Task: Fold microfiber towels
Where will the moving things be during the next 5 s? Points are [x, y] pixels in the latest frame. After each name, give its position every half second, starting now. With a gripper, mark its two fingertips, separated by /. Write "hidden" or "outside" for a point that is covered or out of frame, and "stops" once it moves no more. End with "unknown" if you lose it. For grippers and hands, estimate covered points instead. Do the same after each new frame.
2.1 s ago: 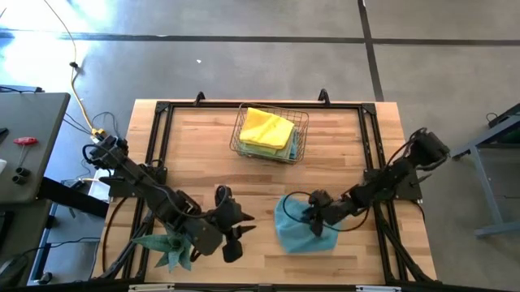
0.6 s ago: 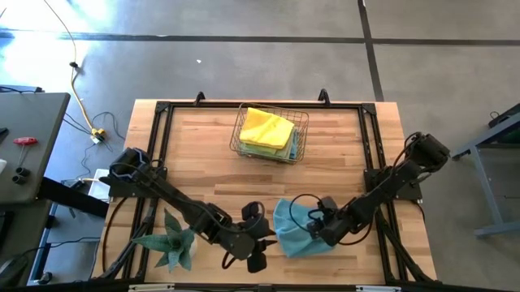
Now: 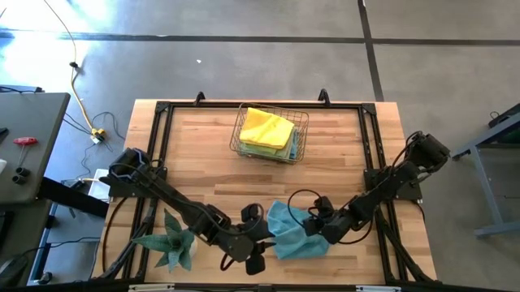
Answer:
light blue microfiber towel: [297, 231] [297, 231] [297, 231] [295, 226] [292, 217] [281, 194] [282, 186] [287, 191] [286, 193] [279, 189] [273, 185]
robot's left gripper: [275, 237]/[276, 244] [275, 237]/[276, 244] [273, 242]/[274, 248] [271, 236]/[272, 242] [270, 196]/[273, 202] [270, 184]/[274, 190] [278, 173]/[282, 179] [284, 165]/[288, 171] [292, 184]/[292, 184] [286, 188]/[286, 188] [270, 173]/[270, 173]
robot's right gripper: [302, 227]/[307, 225] [302, 225]/[304, 224] [294, 224]/[294, 224] [275, 206]/[275, 206] [271, 197]/[271, 197] [280, 171]/[280, 171] [287, 162]/[287, 162] [282, 172]/[282, 172] [282, 180]/[282, 180] [298, 192]/[297, 183] [301, 198]/[302, 187]

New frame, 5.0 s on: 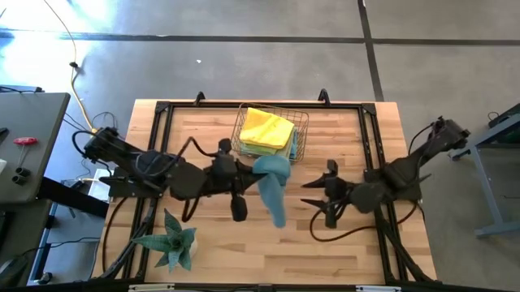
light blue microfiber towel: [273, 185] [272, 185] [271, 185] [270, 186] [268, 190] [266, 194] [266, 193] [266, 199] [266, 205] [268, 210] [279, 215]
robot's left gripper: [270, 173]/[270, 173] [268, 173]/[268, 173] [268, 172]/[268, 172] [268, 173]/[268, 173] [267, 179]/[267, 179] [265, 179]/[265, 179] [266, 181]/[266, 181] [263, 189]/[263, 189] [262, 193]/[262, 193] [261, 208]/[261, 208] [266, 216]/[266, 218]
robot's right gripper: [301, 198]/[302, 187] [288, 191]/[290, 181] [285, 202]/[286, 192] [280, 199]/[283, 189] [281, 194]/[283, 184] [276, 197]/[278, 187] [272, 196]/[274, 186] [272, 193]/[274, 184] [276, 193]/[276, 193] [291, 198]/[291, 198] [305, 204]/[305, 204]

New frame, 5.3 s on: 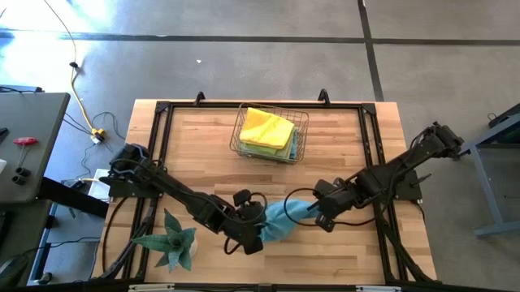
light blue microfiber towel: [285, 218] [288, 223] [290, 220] [297, 223] [304, 229] [310, 234] [312, 236] [312, 235] [312, 234] [311, 234] [302, 228]
robot's left gripper: [264, 216]/[266, 224] [254, 210]/[255, 219] [282, 200]/[285, 209] [294, 211]/[295, 221] [292, 215]/[294, 224] [308, 218]/[309, 229] [309, 211]/[311, 222] [299, 206]/[302, 216] [288, 224]/[290, 233] [282, 227]/[282, 229] [275, 225]/[275, 225]
robot's right gripper: [319, 210]/[319, 210] [326, 218]/[326, 218] [309, 204]/[309, 204] [315, 221]/[315, 221] [343, 239]/[343, 239] [328, 235]/[328, 235] [311, 220]/[311, 220] [313, 222]/[313, 222] [313, 222]/[313, 222] [312, 222]/[312, 222] [316, 224]/[316, 224]

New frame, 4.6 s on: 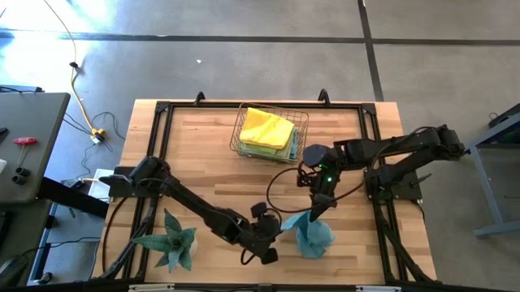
light blue microfiber towel: [311, 234] [300, 227] [290, 206] [283, 179] [285, 177] [290, 182] [288, 192] [284, 197] [278, 195] [280, 178] [277, 170]
robot's left gripper: [282, 230]/[282, 231] [272, 220]/[272, 220] [266, 191]/[266, 191] [262, 170]/[262, 170] [262, 177]/[262, 177] [263, 170]/[263, 170] [267, 184]/[267, 184] [257, 190]/[257, 190] [241, 189]/[241, 189] [237, 164]/[237, 164] [237, 134]/[237, 134]
robot's right gripper: [311, 222]/[311, 222] [316, 218]/[316, 218] [320, 183]/[320, 183] [322, 156]/[322, 156] [322, 166]/[322, 166] [323, 150]/[323, 150] [324, 170]/[324, 170] [323, 171]/[323, 171] [316, 163]/[316, 163] [315, 143]/[315, 143] [315, 122]/[315, 122]

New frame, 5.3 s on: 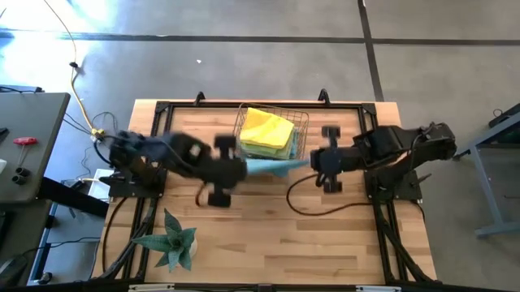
light blue microfiber towel: [274, 167] [271, 203] [273, 214] [275, 221] [275, 219] stops
robot's left gripper: [239, 170]/[239, 170] [241, 230]/[241, 230] [246, 253]/[246, 253] [248, 255]/[248, 255] [246, 225]/[246, 225] [244, 203]/[244, 203] [243, 201]/[243, 201] [235, 189]/[235, 194] [250, 218]/[250, 225] [247, 221]/[247, 227] [252, 226]/[253, 232]
robot's right gripper: [311, 157]/[311, 157] [315, 217]/[315, 217] [316, 248]/[316, 248] [316, 248]/[316, 248] [308, 218]/[308, 218] [304, 198]/[304, 198] [304, 197]/[304, 196] [311, 202]/[314, 192] [324, 232]/[329, 224] [312, 235]/[319, 232] [312, 229]/[319, 228]

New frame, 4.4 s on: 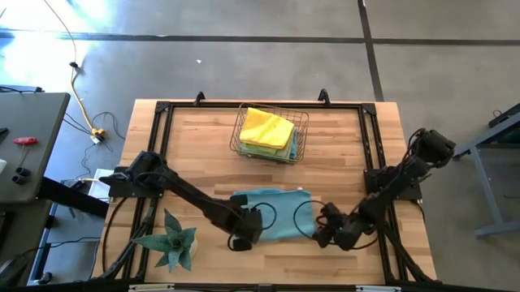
light blue microfiber towel: [275, 215] [276, 216] [277, 217] [279, 218] [280, 219] [295, 225] [296, 225] [290, 227] [283, 230] [278, 233] [284, 232]
robot's left gripper: [248, 220]/[248, 226] [250, 225]/[251, 231] [252, 226]/[253, 231] [251, 226]/[252, 232] [250, 230]/[252, 235] [260, 236]/[261, 242] [263, 235]/[264, 241] [261, 240]/[261, 246] [257, 261]/[257, 268] [246, 257]/[245, 264] [263, 245]/[263, 251]
robot's right gripper: [313, 238]/[319, 234] [313, 228]/[320, 227] [307, 231]/[314, 231] [309, 234]/[314, 234] [318, 237]/[318, 237] [334, 229]/[334, 229] [334, 231]/[334, 231] [316, 226]/[316, 226] [291, 231]/[291, 231] [295, 240]/[295, 240] [316, 240]/[318, 237]

